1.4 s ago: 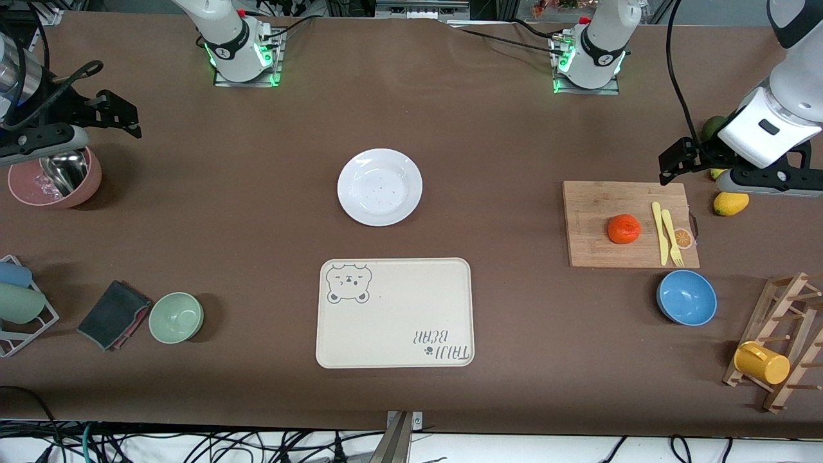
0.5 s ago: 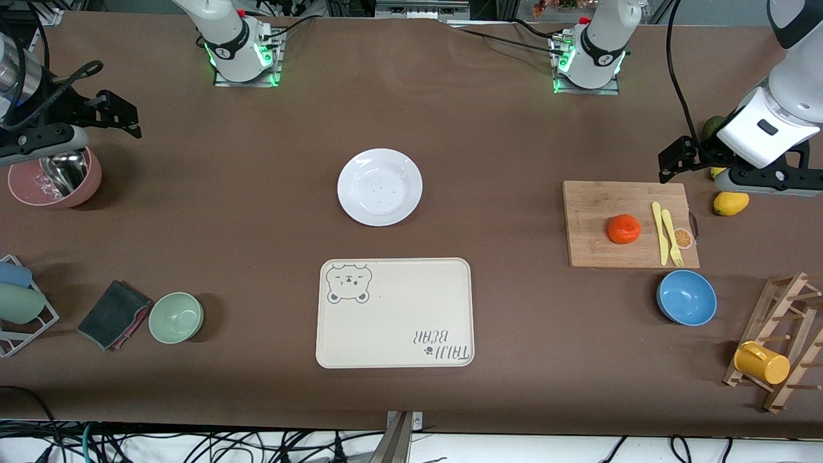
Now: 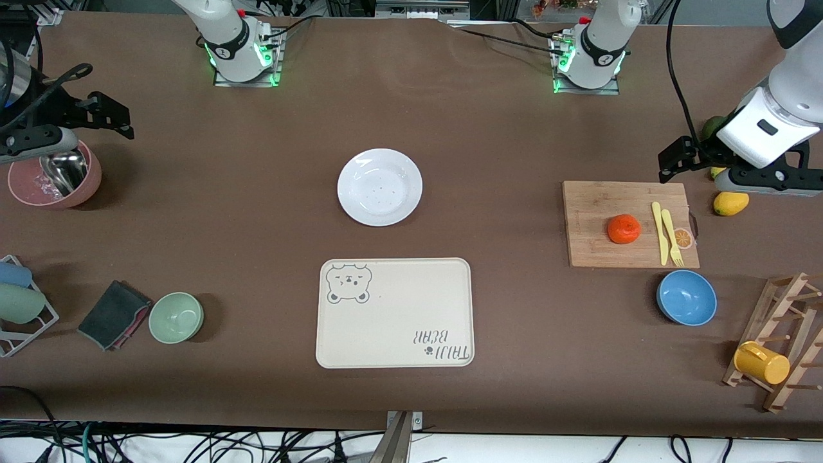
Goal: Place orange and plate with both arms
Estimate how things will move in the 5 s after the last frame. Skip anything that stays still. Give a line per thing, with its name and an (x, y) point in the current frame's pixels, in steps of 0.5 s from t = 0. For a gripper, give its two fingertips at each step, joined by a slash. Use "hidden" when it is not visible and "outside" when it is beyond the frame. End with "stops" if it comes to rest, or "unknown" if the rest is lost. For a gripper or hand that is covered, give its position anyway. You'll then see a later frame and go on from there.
orange: (624, 229) (624, 229) (624, 229) (624, 229) (624, 229) (624, 229) (624, 229) (623, 229) (622, 227) (591, 222) (522, 213)
robot's left gripper: (663, 178)/(714, 182) (663, 178)/(714, 181) (665, 178)/(716, 181) (665, 178)/(717, 181) (669, 184)/(718, 187) (653, 210)/(695, 215) (619, 231)/(655, 238) (610, 227)/(645, 236) (604, 227)/(630, 235) (572, 225)/(598, 232) (473, 206)/(500, 208)
robot's right gripper: (79, 146)/(130, 135) (78, 147)/(128, 137) (79, 147)/(130, 136) (81, 147)/(132, 136) (81, 147)/(132, 136) (79, 148)/(130, 137) (81, 148)/(131, 137) (81, 147)/(131, 136) (92, 147)/(143, 134) (100, 145)/(151, 131) (100, 145)/(150, 132)

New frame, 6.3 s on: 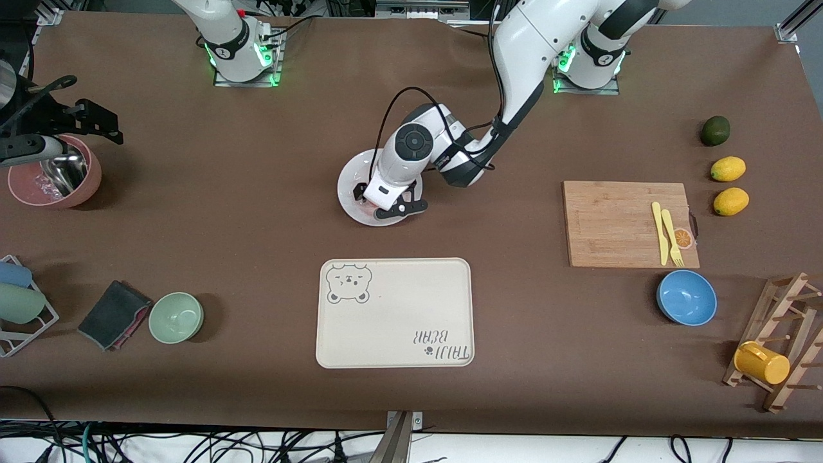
robot's left gripper: (364, 197)/(395, 191) (405, 207)/(442, 203) (493, 227)/(534, 230) (561, 192)/(610, 196) (624, 190)/(675, 192) (630, 176)/(681, 177) stops
robot's right gripper: (69, 149)/(119, 140) (85, 149)/(134, 137) (159, 160)/(201, 142) (260, 175)/(291, 159) (303, 172)/(327, 160) (326, 178)/(345, 170) (334, 177)/(352, 171) (338, 183)/(355, 177) (343, 183)/(355, 178) (349, 184)/(353, 182) (352, 184)/(354, 183)

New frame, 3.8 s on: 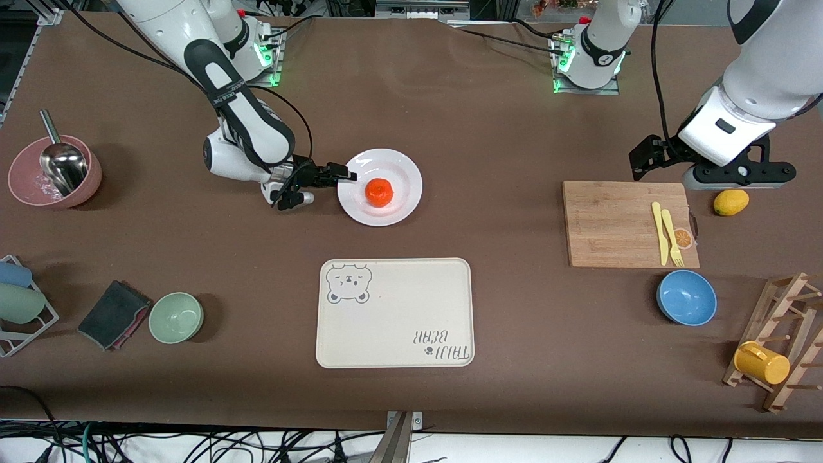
orange: (378, 192) (381, 192) (383, 193) (386, 203) (394, 237) (402, 270) (405, 295) (406, 308) stops
white plate: (379, 186) (381, 187) (383, 188) (387, 196) (395, 231) (402, 263) (403, 287) (403, 300) stops
robot's right gripper: (341, 183)/(356, 177) (347, 184)/(354, 180) (351, 183)/(353, 182) (354, 190)/(355, 189) (360, 216)/(361, 216) (367, 256)/(368, 256) (368, 283)/(369, 284) (365, 286)/(369, 287) (335, 283)/(358, 278) (245, 247)/(278, 232) (139, 170)/(184, 156)

